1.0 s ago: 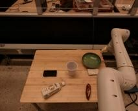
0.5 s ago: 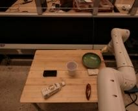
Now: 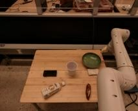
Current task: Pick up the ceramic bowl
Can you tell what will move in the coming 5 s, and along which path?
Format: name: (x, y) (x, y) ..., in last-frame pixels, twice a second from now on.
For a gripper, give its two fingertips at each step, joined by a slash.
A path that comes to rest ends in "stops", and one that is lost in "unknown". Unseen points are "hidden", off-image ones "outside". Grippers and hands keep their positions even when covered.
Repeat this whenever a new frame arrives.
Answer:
robot's right gripper: (114, 58)/(101, 54) (114, 58)/(101, 54) (114, 58)/(101, 54) (114, 58)/(101, 54) (114, 58)/(101, 53) (114, 58)/(101, 53) (112, 56)/(100, 51) (112, 56)/(100, 51) (110, 58)/(99, 52) (109, 60)/(99, 55) (105, 62)/(99, 59)

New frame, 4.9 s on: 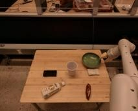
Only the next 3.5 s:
green ceramic bowl: (91, 60) (91, 60) (91, 60) (91, 60) (91, 60) (91, 60) (91, 60) (89, 58)
robot's right gripper: (105, 61)/(99, 58) (105, 64)/(99, 61) (103, 64)/(97, 62) (102, 64)/(96, 62) (101, 64)/(95, 61) (101, 65)/(96, 62) (99, 65)/(96, 63) (98, 61)/(95, 60)

